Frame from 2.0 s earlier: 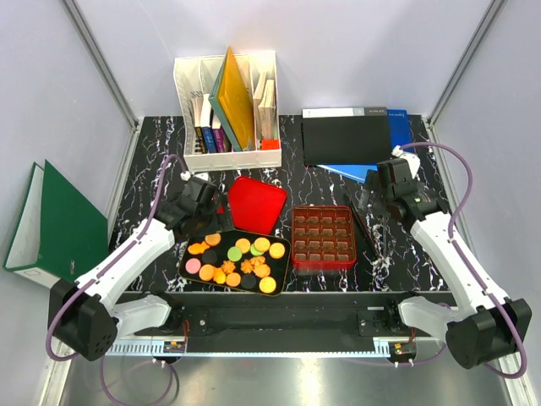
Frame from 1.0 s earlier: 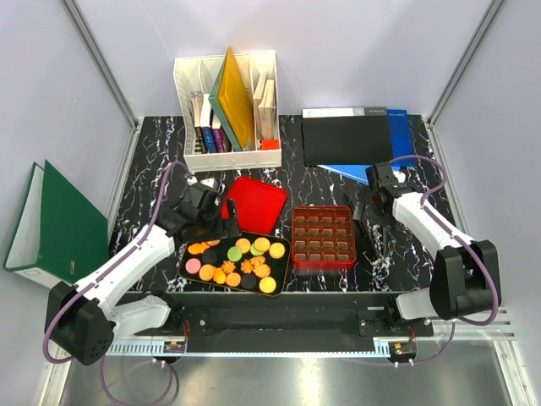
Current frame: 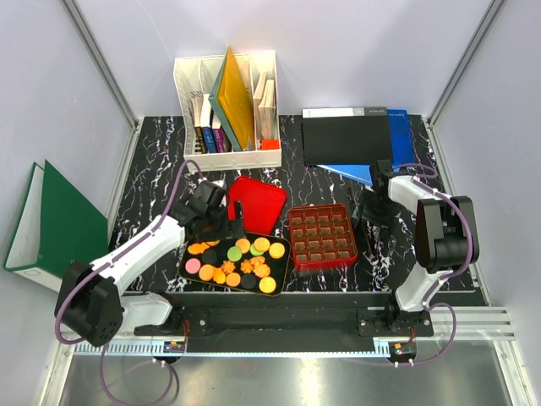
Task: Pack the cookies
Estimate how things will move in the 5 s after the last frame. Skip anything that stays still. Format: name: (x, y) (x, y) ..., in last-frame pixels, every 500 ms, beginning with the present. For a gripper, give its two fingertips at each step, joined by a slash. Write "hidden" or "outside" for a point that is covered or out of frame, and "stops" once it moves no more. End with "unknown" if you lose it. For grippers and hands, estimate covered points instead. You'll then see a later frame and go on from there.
metal tongs: (363, 223) (367, 220) (370, 217) (382, 195) (322, 182) (307, 190) (309, 209) (283, 250) (280, 260) (277, 265) (278, 264)
left gripper: (221, 239)/(238, 237) (224, 236)/(241, 234) (225, 235)/(242, 234) (226, 230)/(243, 229) (224, 227)/(242, 224) (210, 231)/(227, 226) (206, 240)/(223, 234) (200, 243)/(216, 236) (196, 246)/(212, 239) (198, 249)/(214, 242) (199, 249)/(215, 242)
right gripper: (355, 222)/(374, 227) (363, 220)/(374, 224) (367, 217)/(378, 222) (377, 200)/(387, 205) (322, 199)/(332, 200) (308, 210)/(319, 209) (315, 223)/(327, 221) (296, 260)/(305, 253) (289, 272)/(298, 265) (285, 277)/(293, 269) (285, 275)/(294, 267)

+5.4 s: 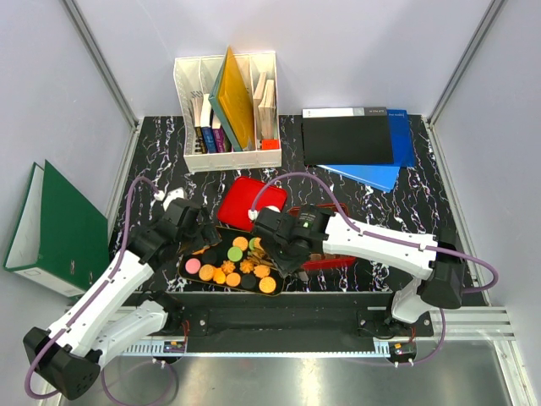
metal tongs: (278, 263) (289, 248) (289, 254) (285, 265) (283, 269) (283, 266) (295, 243) (318, 229) (323, 226) (308, 234) (289, 248)
orange flower-shaped cookie: (258, 260) (262, 267) (263, 268) (264, 267) (263, 264) (262, 256) (274, 225) (301, 211) (310, 213) hidden hidden
right gripper: (285, 274)/(294, 266) (296, 261)/(305, 255) (295, 267)/(305, 260) (291, 277)/(301, 269) (290, 281)/(300, 273) (291, 279)/(301, 270) (302, 256)/(312, 249) (321, 241)/(332, 235) (321, 237)/(336, 232) (308, 245)/(322, 239) (293, 259)/(304, 250)

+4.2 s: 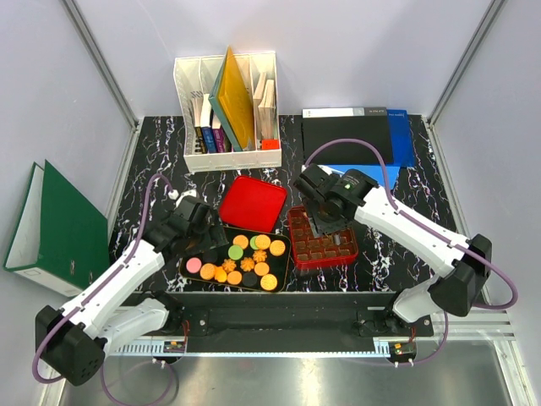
metal tongs: (321, 225) (301, 239) (282, 253) (281, 266) (281, 273) (285, 275) (283, 278) (279, 271) (275, 263) (281, 253) (313, 241)
round orange cookie: (261, 269) (261, 269) (261, 269) (261, 269) (261, 269) (260, 269) (260, 269) (258, 261) (255, 251) (262, 236) (289, 212)
right gripper: (318, 236)/(334, 231) (303, 250)/(316, 243) (287, 263)/(298, 255) (287, 275)/(297, 266) (287, 283)/(298, 273) (292, 287)/(302, 279) (289, 290)/(299, 281) (286, 285)/(296, 276) (284, 279)/(294, 271) (290, 269)/(300, 261) (316, 252)/(327, 246)

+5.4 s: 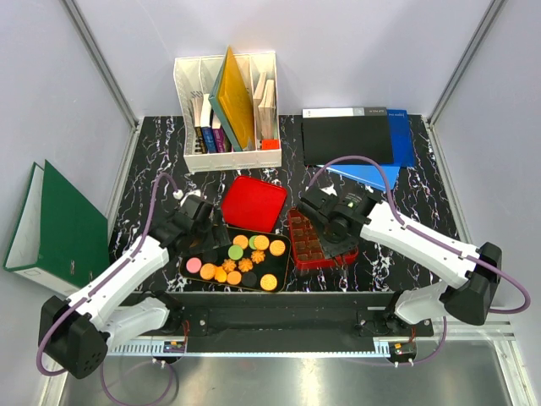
metal tongs: (325, 248) (325, 248) (319, 247) (295, 248) (277, 257) (272, 264) (275, 260) (281, 253) (288, 247) (279, 261) (272, 263)
orange flower-shaped cookie: (245, 265) (245, 265) (245, 265) (245, 265) (245, 265) (245, 263) (245, 259) (246, 254) stops
right gripper: (328, 257)/(339, 252) (328, 257)/(339, 252) (319, 257)/(334, 252) (301, 260)/(313, 253) (284, 271)/(295, 262) (280, 280)/(290, 271) (283, 275)/(293, 267) (287, 266)/(297, 259) (292, 263)/(303, 255) (285, 274)/(296, 265) (278, 277)/(288, 268)

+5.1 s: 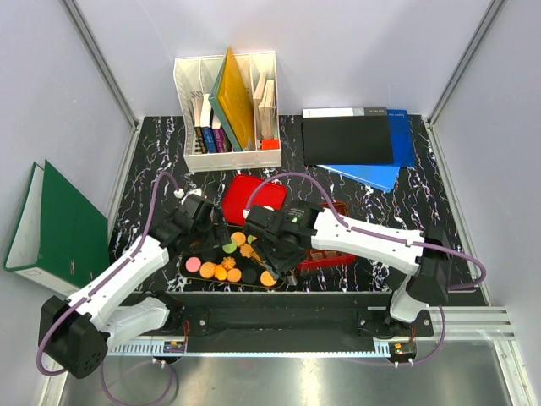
metal tongs: (270, 263) (260, 263) (265, 265) (271, 264) (287, 250) (326, 225) (335, 231) (340, 268) (323, 284) stops
orange flower-shaped cookie: (257, 256) hidden hidden (257, 255) (260, 244) hidden hidden hidden hidden hidden hidden
right gripper: (276, 277)/(287, 269) (266, 277)/(277, 268) (270, 279)/(281, 271) (276, 280)/(287, 271) (290, 265)/(301, 258) (324, 238)/(337, 234) (331, 243)/(346, 239) (327, 243)/(351, 238) (325, 240)/(352, 235) (314, 283)/(334, 270) (312, 304)/(332, 289)

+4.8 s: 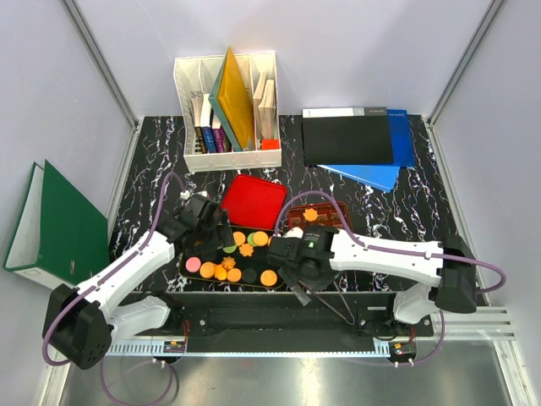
metal tongs: (322, 285) (322, 285) (318, 287) (323, 256) (354, 189) (389, 186) (392, 194) (388, 200) stops
right gripper: (305, 303)/(325, 288) (321, 306)/(341, 292) (322, 302)/(339, 293) (324, 272)/(338, 270) (349, 212)/(363, 215) (386, 199)/(399, 203) (386, 198)/(404, 205) (379, 201)/(404, 211) (374, 199)/(402, 209) (375, 200)/(399, 210) (379, 206)/(397, 214)

